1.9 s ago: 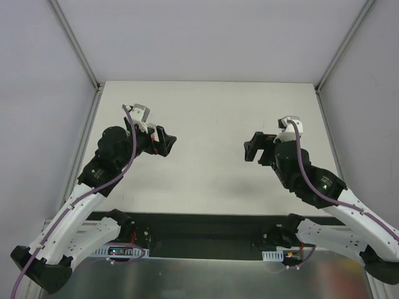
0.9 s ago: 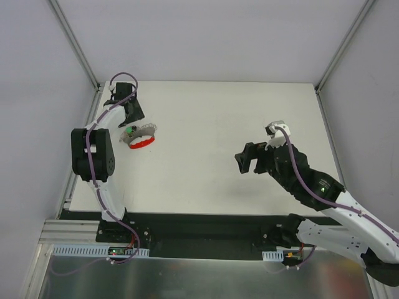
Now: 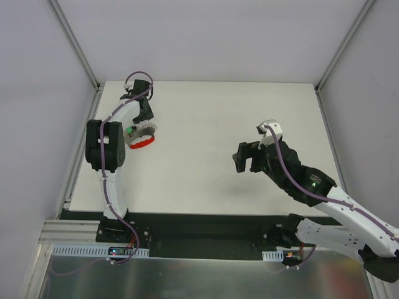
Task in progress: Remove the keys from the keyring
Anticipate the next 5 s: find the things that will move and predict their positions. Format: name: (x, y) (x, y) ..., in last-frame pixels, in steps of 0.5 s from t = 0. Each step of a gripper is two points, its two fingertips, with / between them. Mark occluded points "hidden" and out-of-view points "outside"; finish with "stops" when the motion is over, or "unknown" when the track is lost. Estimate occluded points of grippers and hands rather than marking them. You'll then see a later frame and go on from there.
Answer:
metal keyring holder with red handle: (140, 136) (140, 136) (140, 136) (144, 136) (147, 138) (149, 139) (149, 139) (149, 139) (152, 140) (179, 158) (187, 172)
green-capped key: (129, 130) (129, 130) (129, 130) hidden hidden (143, 135) (142, 134) (142, 133) (145, 136) (171, 154) (180, 169)
robot's left gripper: (139, 121)/(147, 119) (143, 121)/(149, 120) (146, 124)/(152, 123) (156, 124)/(156, 124) (189, 144)/(190, 144) (163, 136)/(172, 135) (158, 126)/(164, 126) (156, 129)/(161, 129) (161, 130)/(162, 130) (193, 144)/(194, 145) (196, 164)/(201, 165)
robot's right gripper: (234, 155)/(257, 149) (235, 155)/(258, 149) (237, 155)/(261, 150) (239, 156)/(262, 150) (236, 156)/(259, 152) (242, 161)/(265, 159) (245, 162)/(268, 160) (246, 160)/(269, 159) (247, 161)/(270, 159) (247, 160)/(270, 159) (237, 168)/(258, 166)

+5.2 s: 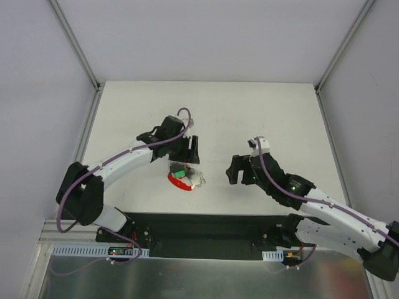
metal keyring holder with red handle: (185, 177) (185, 176) (185, 176) (184, 177) (184, 177) (189, 174) (191, 170) (187, 163) (186, 160) (183, 149) (177, 152)
green-capped key: (180, 174) (180, 174) (180, 175) (179, 175) (180, 175) (184, 172) (187, 167) (184, 160) (184, 158) (187, 150) (188, 153)
robot's left gripper: (186, 159)/(199, 161) (146, 166)/(157, 160) (145, 173)/(155, 166) (147, 172)/(158, 166) (154, 175)/(164, 169) (162, 179)/(172, 175) (173, 179)/(182, 175) (180, 178)/(189, 174) (187, 169)/(188, 168) (181, 153)/(182, 153) (169, 166)/(170, 166)
robot's right gripper: (227, 171)/(247, 168) (195, 172)/(210, 164) (192, 174)/(202, 166) (188, 177)/(195, 171) (189, 174)/(191, 173) (200, 166)/(200, 166) (200, 164)/(200, 164) (197, 158)/(197, 158) (197, 161)/(197, 161) (203, 156)/(213, 158) (215, 159)/(229, 159)

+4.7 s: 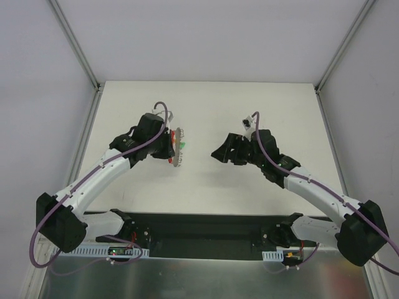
metal keyring holder with red handle: (176, 147) (177, 156) (188, 153) (193, 164) (191, 166) (200, 158) (200, 142) (201, 154) (202, 158) stops
yellow-capped key: hidden (195, 153) (209, 153) (212, 170) (208, 173) (213, 168) (209, 152) (214, 161) (216, 168) stops
green-capped key: (183, 145) (193, 159) (205, 160) (206, 175) (201, 177) (206, 171) (204, 155) (210, 165) (210, 171) stops
robot's left gripper: (173, 154)/(174, 154) (172, 161)/(173, 162) (180, 157)/(180, 158) (183, 167)/(183, 168) (181, 168)/(181, 169) (193, 160)/(193, 161) (193, 145)/(192, 146) (193, 161)/(193, 162) stops
robot's right gripper: (212, 154)/(225, 155) (217, 160)/(231, 154) (218, 165)/(231, 152) (213, 179)/(220, 157) (204, 184)/(207, 162) (211, 174)/(221, 154) (220, 165)/(230, 148) (218, 178)/(220, 160) (215, 178)/(215, 162) (213, 176)/(214, 164) (211, 164)/(213, 159)

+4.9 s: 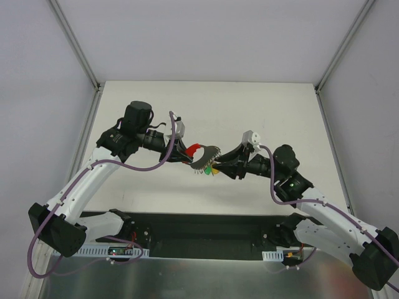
yellow-capped key: (216, 169) (214, 163) (217, 161) (219, 156) (219, 157) (217, 159) (216, 159) (216, 159) (217, 158) (218, 157) hidden
robot's left gripper: (195, 158)/(194, 159) (194, 158)/(194, 159) (194, 157)/(194, 158) (194, 156)/(194, 157) (194, 155)/(193, 156) (196, 156)/(196, 157) (196, 156)/(196, 157) (196, 156)/(196, 158) (196, 156)/(196, 158) (197, 154)/(197, 155) (199, 148)/(200, 151)
robot's right gripper: (212, 165)/(214, 159) (210, 162)/(212, 158) (214, 161)/(215, 159) (214, 159)/(214, 159) (219, 156)/(220, 155) (213, 160)/(216, 155) (213, 159)/(216, 155) (210, 157)/(214, 150) (209, 157)/(213, 152) (217, 156)/(218, 155) (217, 159)/(217, 159)

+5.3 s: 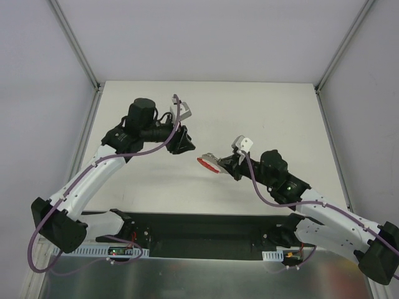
metal keyring holder with red handle: (213, 164) (217, 168) (221, 176) (226, 181) (223, 178) (219, 177) (214, 173) (210, 167) (209, 169) stops
yellow-capped key: hidden hidden (230, 180) (234, 187) (230, 185) (224, 181) (220, 178) (217, 175) stops
green-capped key: hidden hidden hidden hidden (235, 181) (230, 181) (225, 180) (220, 180) (219, 182) stops
robot's left gripper: (193, 139)/(197, 147) (211, 166)/(212, 171) (220, 170)/(219, 176) (215, 175)/(214, 181) (216, 176)/(214, 183) (217, 172)/(216, 179) (213, 168)/(213, 175) (208, 164)/(210, 172) (206, 161)/(208, 168) stops
robot's right gripper: (218, 161)/(218, 161) (220, 164)/(220, 164) (225, 172)/(225, 172) (230, 183)/(230, 182) (221, 179)/(221, 179) (214, 176)/(214, 176) (211, 173)/(211, 173) (207, 169)/(208, 169) stops

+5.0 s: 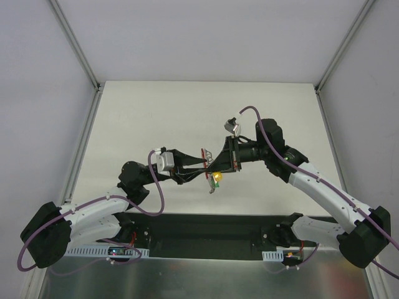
metal keyring holder with red handle: (208, 169) (208, 172) (213, 173) (217, 176) (220, 180) (219, 181) (217, 178) (221, 176) (227, 177) (229, 178) (236, 180)
yellow-capped key: (217, 176) (217, 177) (221, 177) (225, 176) (227, 179) (227, 180) (226, 179) (231, 176) (237, 174) (240, 173) (242, 174)
green-capped key: (216, 184) (220, 182) (223, 182) (223, 189) (224, 194) (223, 195) (218, 193) (222, 191) (234, 190) (237, 187) (249, 186)
robot's left gripper: (207, 160)/(208, 167) (210, 167)/(210, 168) (211, 168)/(211, 169) (215, 171)/(215, 172) (217, 174)/(217, 175) (219, 176)/(219, 177) (222, 174)/(222, 175) (227, 169)/(227, 169) (228, 169)/(227, 169) (228, 169)/(228, 170) (228, 168)/(225, 177)
robot's right gripper: (207, 171)/(207, 171) (207, 171)/(207, 171) (218, 177)/(219, 177) (226, 178)/(226, 178) (228, 182)/(228, 182) (227, 183)/(227, 183) (227, 181)/(227, 181) (230, 178)/(230, 178) (236, 177)/(236, 177) (239, 175)/(239, 175) (240, 176)/(241, 176)

